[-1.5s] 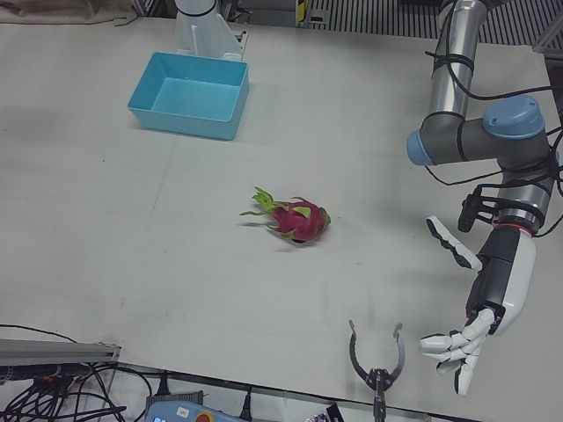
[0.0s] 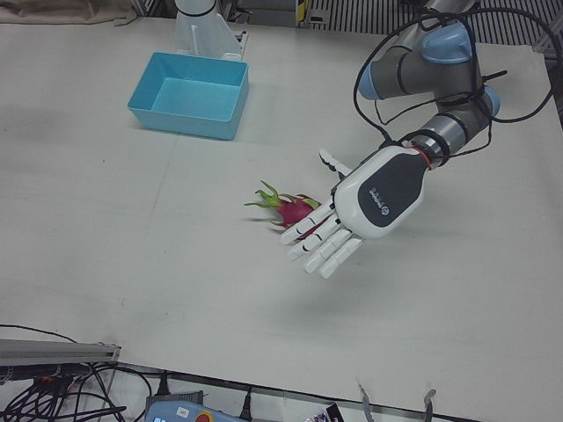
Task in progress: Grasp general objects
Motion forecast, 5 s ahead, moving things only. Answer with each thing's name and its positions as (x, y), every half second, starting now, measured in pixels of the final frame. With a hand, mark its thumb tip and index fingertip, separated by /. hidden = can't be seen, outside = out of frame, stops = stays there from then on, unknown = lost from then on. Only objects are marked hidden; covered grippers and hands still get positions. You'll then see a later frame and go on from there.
pink dragon fruit: (296, 215) (296, 215) (296, 215) (296, 215) (296, 215) (296, 215) (295, 214) (291, 213) (288, 212) (270, 201) (241, 182)
five-fingered robot hand: (322, 153)/(282, 241) (316, 167)/(273, 242) (310, 182)/(263, 243) (320, 186)/(273, 244) (330, 189)/(285, 244) (332, 192)/(298, 243) (330, 194)/(306, 241) (320, 192)/(299, 239) (311, 190)/(291, 236) (293, 181)/(271, 226) (267, 167)/(240, 211)

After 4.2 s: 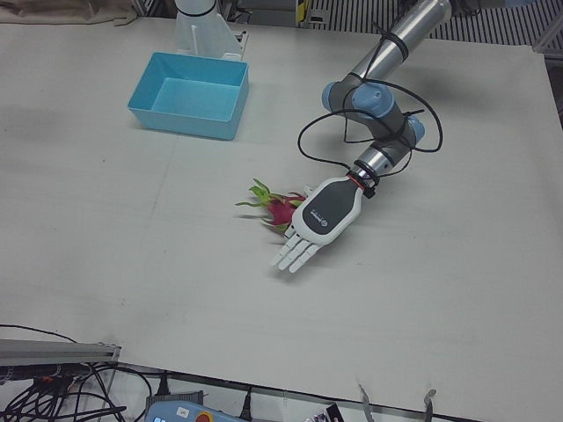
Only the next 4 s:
pink dragon fruit: (286, 211) (257, 193) (225, 168) (178, 110) (159, 83) (170, 90) (181, 97) stops
five-fingered robot hand: (307, 189)/(288, 235) (281, 175)/(257, 220) (252, 155)/(222, 199) (202, 98)/(163, 146) (179, 66)/(133, 116) (185, 60)/(134, 108) (191, 53)/(135, 101) (174, 63)/(112, 128) (143, 83)/(74, 178)

